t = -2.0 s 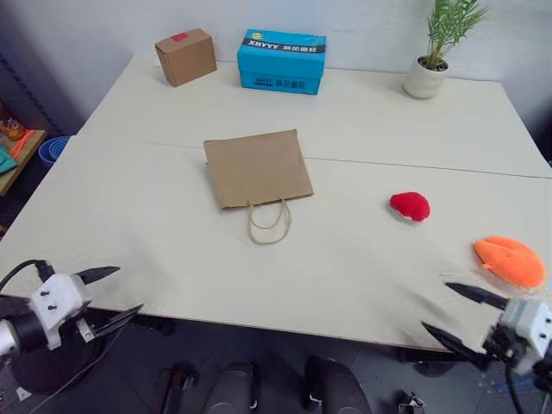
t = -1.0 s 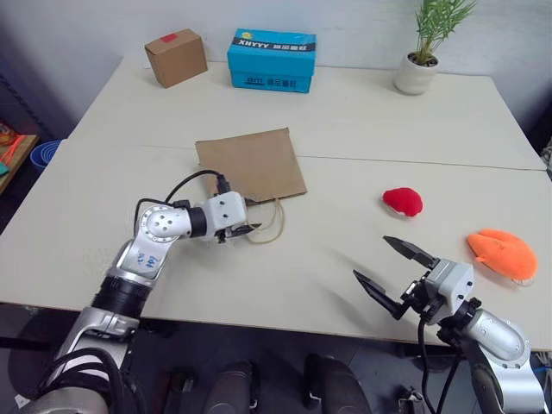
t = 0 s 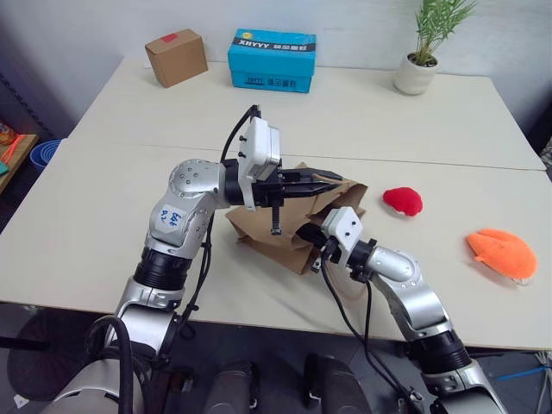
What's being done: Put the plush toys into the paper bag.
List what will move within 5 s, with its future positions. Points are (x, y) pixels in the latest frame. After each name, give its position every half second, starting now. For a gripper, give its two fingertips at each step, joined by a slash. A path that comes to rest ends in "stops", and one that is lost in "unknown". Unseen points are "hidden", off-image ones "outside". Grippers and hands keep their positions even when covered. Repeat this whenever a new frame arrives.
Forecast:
brown paper bag: (296, 218) (303, 229) (305, 227) (310, 223) (307, 220) (312, 219) (307, 218) (303, 218) (301, 216) (291, 214) (290, 212)
orange plush toy: (503, 254) (503, 254) (503, 254) (507, 257) (493, 246) (499, 249) (434, 243) (358, 237) (309, 230) (298, 227) (296, 225)
left gripper: (342, 178)/(340, 184) (344, 165)/(341, 171) (344, 153)/(342, 159) (341, 160)/(339, 165) (342, 160)/(340, 166) (339, 165)/(337, 170) (342, 164)/(341, 169) (348, 163)/(346, 169) (344, 158)/(343, 164) (329, 148)/(327, 154) (323, 140)/(321, 145)
right gripper: (293, 224)/(289, 229) (289, 229)/(280, 239) (292, 227)/(277, 241) (430, 228)/(392, 255) (526, 286)/(501, 300) (500, 236)/(489, 251) (434, 230)/(424, 242) (354, 221)/(345, 232) (331, 210)/(313, 228) (409, 214)/(381, 237) (427, 196)/(402, 217)

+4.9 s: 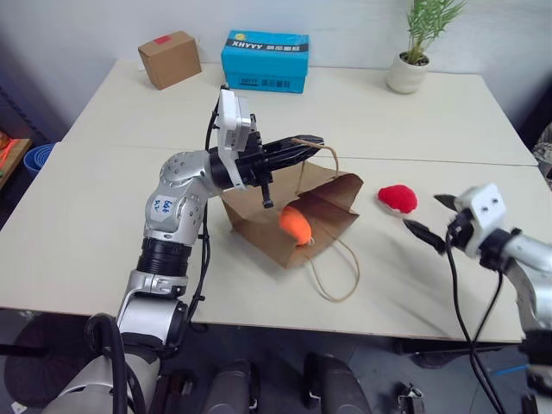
brown paper bag: (289, 212) (295, 210) (296, 215) (290, 218) (285, 218) (289, 219) (336, 208) (350, 201) (347, 203) (348, 203) (350, 207)
orange plush toy: (295, 225) (298, 225) (300, 228) (301, 229) (296, 229) (286, 230) (323, 206) (342, 202) (340, 205) (340, 205) hidden
red plush toy: (397, 199) (401, 200) (333, 228) (314, 210) (308, 211) (304, 216) hidden hidden hidden hidden hidden
left gripper: (324, 140)/(323, 145) (317, 139)/(315, 144) (332, 154)/(330, 160) (335, 150)/(333, 155) (324, 150)/(322, 156) (322, 154)/(320, 160) (333, 121)/(333, 127) (321, 126)/(323, 142) (285, 158)/(289, 194) (290, 178)/(303, 214) (309, 202)/(318, 219)
right gripper: (433, 197)/(403, 220) (404, 195)/(397, 204) (340, 222)/(334, 231) (308, 203)/(299, 213) (342, 234)/(328, 247) (334, 261)/(329, 267) (387, 198)/(382, 202) (415, 177)/(410, 180) (448, 185)/(442, 185) (467, 229)/(436, 266) (462, 241)/(424, 287)

